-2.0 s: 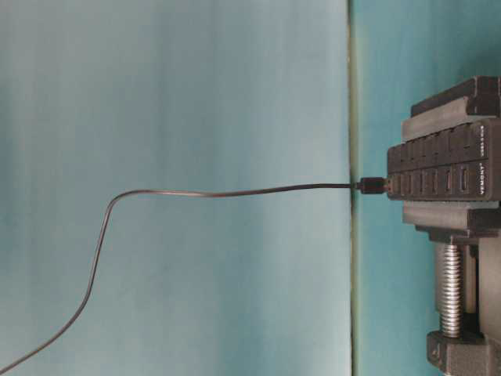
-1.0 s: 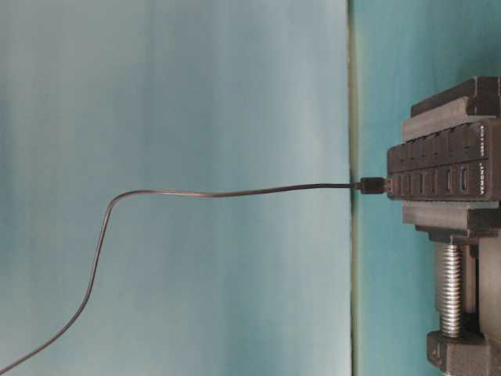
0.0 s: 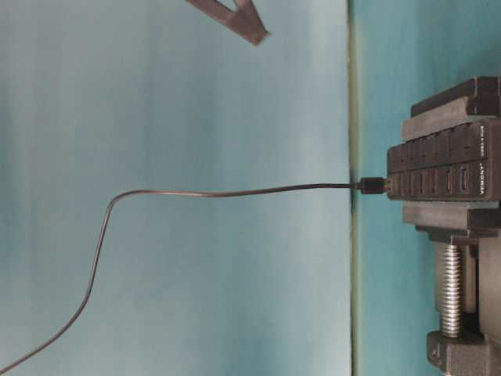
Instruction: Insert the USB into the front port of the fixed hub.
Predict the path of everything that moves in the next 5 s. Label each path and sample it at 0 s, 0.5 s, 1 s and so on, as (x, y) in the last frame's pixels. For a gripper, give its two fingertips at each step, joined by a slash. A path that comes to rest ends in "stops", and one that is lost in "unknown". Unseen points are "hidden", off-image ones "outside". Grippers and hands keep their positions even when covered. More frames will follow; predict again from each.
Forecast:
robot's right gripper: (262, 39)/(262, 39) (305, 84)/(305, 84) (333, 127)/(333, 127) (343, 153)/(343, 153) (360, 158)/(358, 158) (368, 171)/(339, 163) (373, 200)/(344, 189) (373, 205)/(344, 193) (371, 202)/(349, 193) (368, 193)/(365, 192) (367, 194)/(363, 193)

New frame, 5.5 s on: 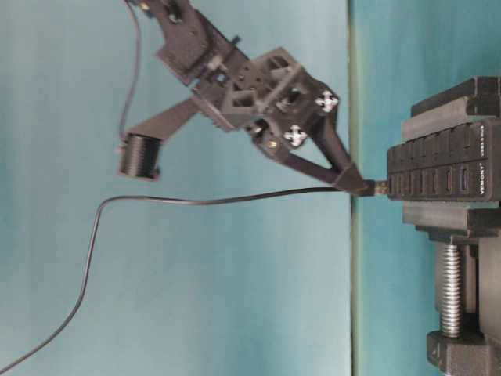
black USB plug: (367, 188) (346, 188) (307, 184) (308, 188) (312, 189) (325, 187) (349, 185) (403, 182) (417, 184) (433, 184) (428, 184)
robot's right gripper: (357, 195)/(354, 194) (336, 195)/(334, 194) (293, 191)/(292, 190) (293, 194)/(292, 193) (297, 195)/(296, 194) (306, 193)/(305, 192) (334, 193)/(332, 192) (385, 191)/(383, 190) (402, 194)/(399, 193) (419, 193)/(416, 193) (415, 193)/(412, 192)

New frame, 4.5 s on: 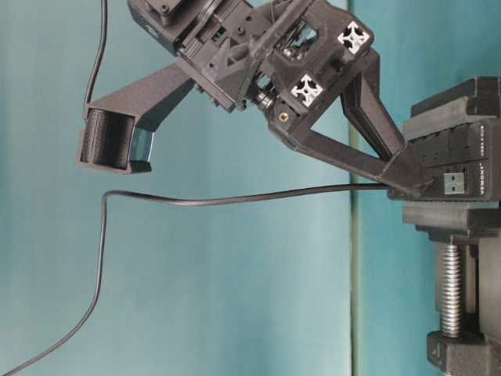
black USB plug: (434, 184) (428, 184) (430, 182) (432, 179) (434, 178) (434, 178) (434, 180) (436, 186) (440, 186) (444, 182) (449, 178)
robot's right gripper: (419, 193)/(416, 193) (415, 193)/(412, 192) (420, 188)/(417, 187) (420, 188)/(417, 187) (423, 184)/(419, 183) (422, 185)/(419, 184) (425, 185)/(422, 184) (428, 189)/(425, 189) (433, 200)/(429, 199) (441, 188)/(437, 188) (457, 174)/(453, 173)

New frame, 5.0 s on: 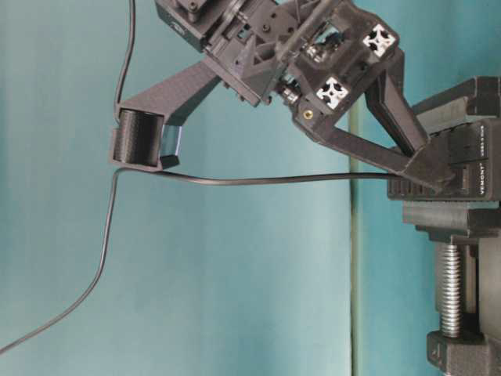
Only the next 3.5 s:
robot's right gripper: (459, 174)/(455, 173) (467, 177)/(463, 176) (467, 177)/(462, 176) (471, 176)/(458, 175) outside/(460, 164) (464, 166)/(427, 162) (452, 164)/(417, 161) (442, 165)/(410, 161)

